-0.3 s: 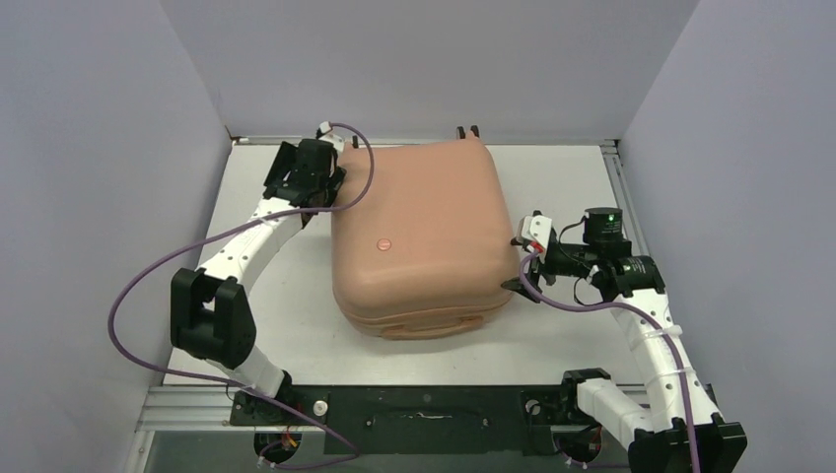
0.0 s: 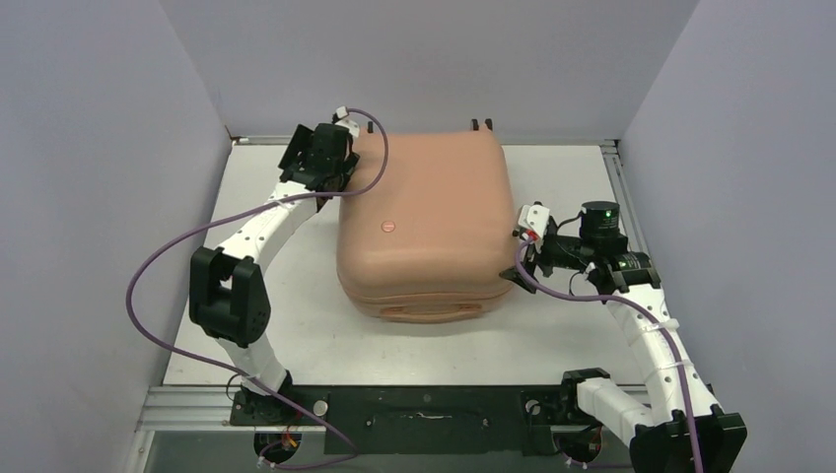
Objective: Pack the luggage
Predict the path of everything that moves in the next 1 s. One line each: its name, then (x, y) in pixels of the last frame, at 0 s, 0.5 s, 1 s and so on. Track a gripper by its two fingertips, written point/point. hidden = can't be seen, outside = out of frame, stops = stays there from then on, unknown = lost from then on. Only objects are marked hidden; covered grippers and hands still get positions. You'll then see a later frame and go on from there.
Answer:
robot's left gripper: (294, 164)/(328, 181) (312, 174)/(344, 195) (307, 234)/(334, 270)
robot's right gripper: (499, 269)/(511, 233) (506, 241)/(525, 206) (518, 275)/(537, 233)

